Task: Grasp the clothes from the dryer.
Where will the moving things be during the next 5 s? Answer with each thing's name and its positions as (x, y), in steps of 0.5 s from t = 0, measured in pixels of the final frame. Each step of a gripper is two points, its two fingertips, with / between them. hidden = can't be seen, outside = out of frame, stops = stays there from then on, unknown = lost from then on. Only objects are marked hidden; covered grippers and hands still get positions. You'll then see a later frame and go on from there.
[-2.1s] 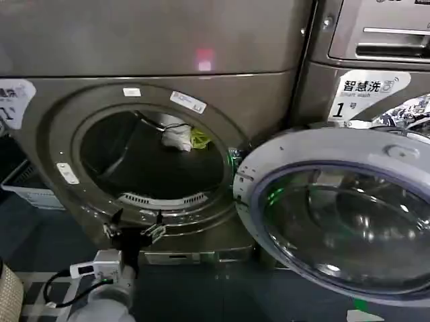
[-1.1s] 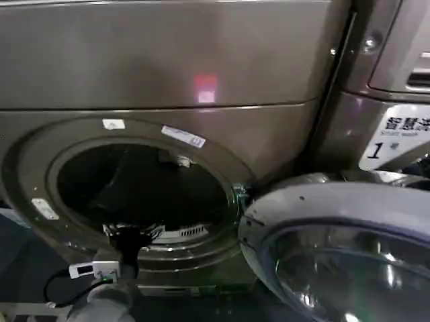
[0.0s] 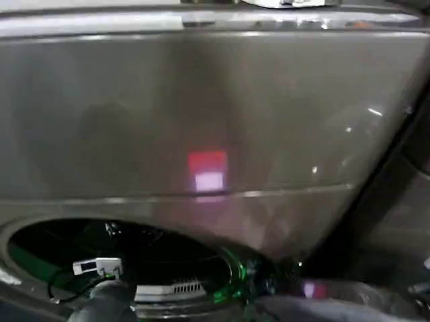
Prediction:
black two-finger gripper: (124, 207)/(161, 210) (132, 181)/(164, 183) (139, 165)/(166, 167) (139, 166)/(164, 168) (139, 167)/(163, 168) (139, 168)/(161, 169) (141, 169)/(158, 170) (146, 169)/(154, 169) (149, 168)/(153, 168) (152, 166)/(156, 166) (154, 164)/(158, 165)

